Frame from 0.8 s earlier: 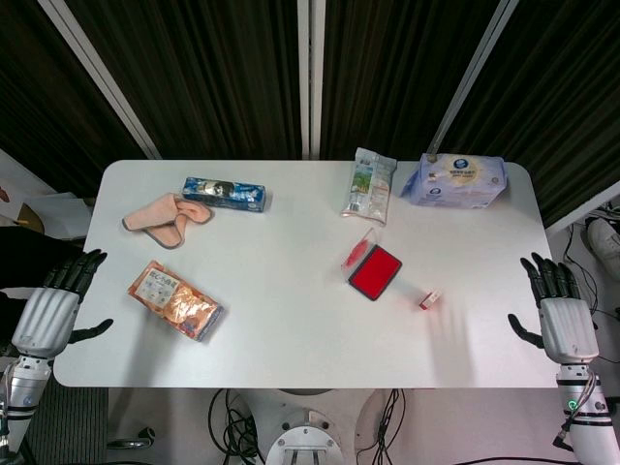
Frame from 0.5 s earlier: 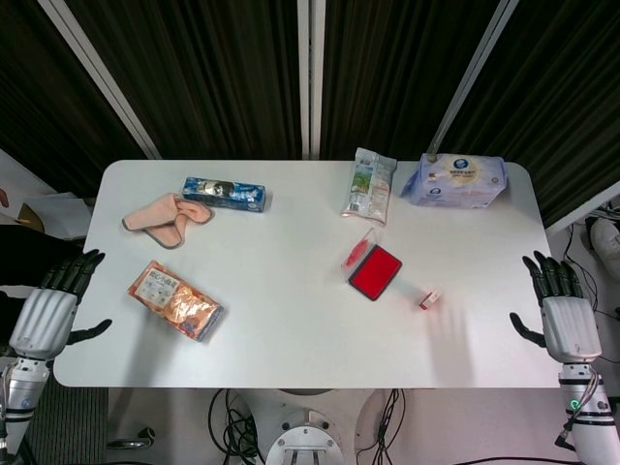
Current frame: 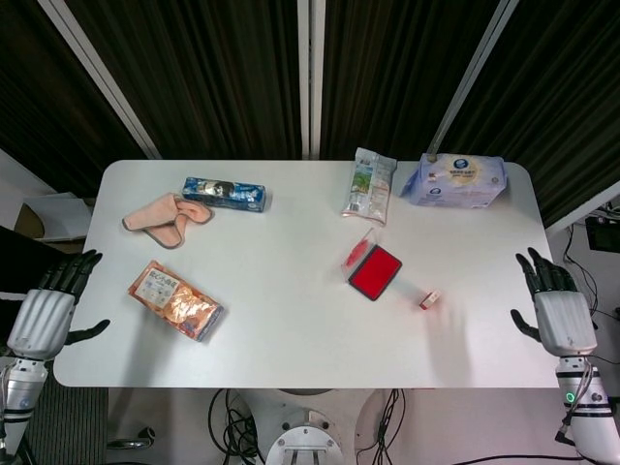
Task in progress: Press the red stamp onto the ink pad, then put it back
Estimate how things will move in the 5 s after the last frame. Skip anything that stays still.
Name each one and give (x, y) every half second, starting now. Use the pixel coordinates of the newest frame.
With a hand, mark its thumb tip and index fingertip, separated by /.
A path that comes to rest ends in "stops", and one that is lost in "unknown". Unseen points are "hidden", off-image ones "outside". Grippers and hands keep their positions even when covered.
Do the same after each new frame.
small red and white stamp: (429, 300) (429, 300) (429, 300) (429, 300) (429, 300) (428, 298) (428, 294) (416, 285) (397, 279) (379, 274) (374, 276)
right robot hand: (512, 310)/(516, 255) (482, 311)/(466, 271) (457, 310)/(431, 282) (442, 305)/(423, 285) (433, 304)/(421, 290) (432, 303)/(423, 292) (431, 301)/(423, 290) (418, 293)/(411, 281) (397, 286)/(390, 274) (380, 278)/(371, 266) (375, 280)/(367, 268)

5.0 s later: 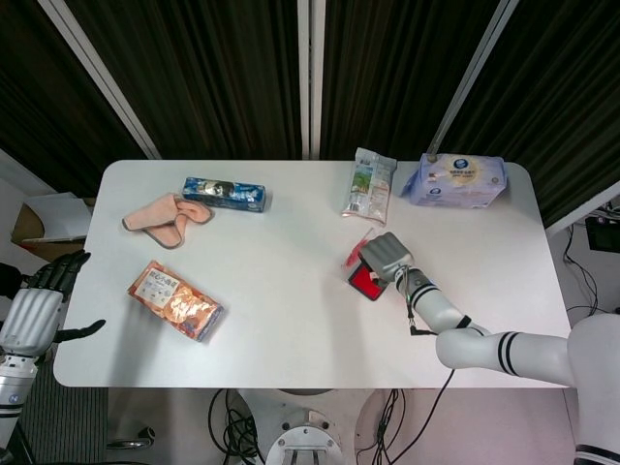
small red and white stamp: (374, 276) (374, 275) (373, 275) (376, 274) (398, 279) (416, 294) (423, 301) stops
left robot hand: (105, 321)/(90, 254) (106, 322)/(92, 254) (105, 321)/(92, 253) (106, 320)/(93, 252) (111, 323)/(99, 255) stops
right robot hand: (375, 280)/(367, 268) (374, 279)/(369, 268) (373, 278)/(369, 267) (375, 277)/(370, 267) (394, 285)/(391, 273) (413, 298)/(410, 287) (421, 304)/(418, 294) (423, 306)/(419, 297) (422, 306)/(416, 295) (425, 308)/(409, 285) (428, 310)/(409, 285)

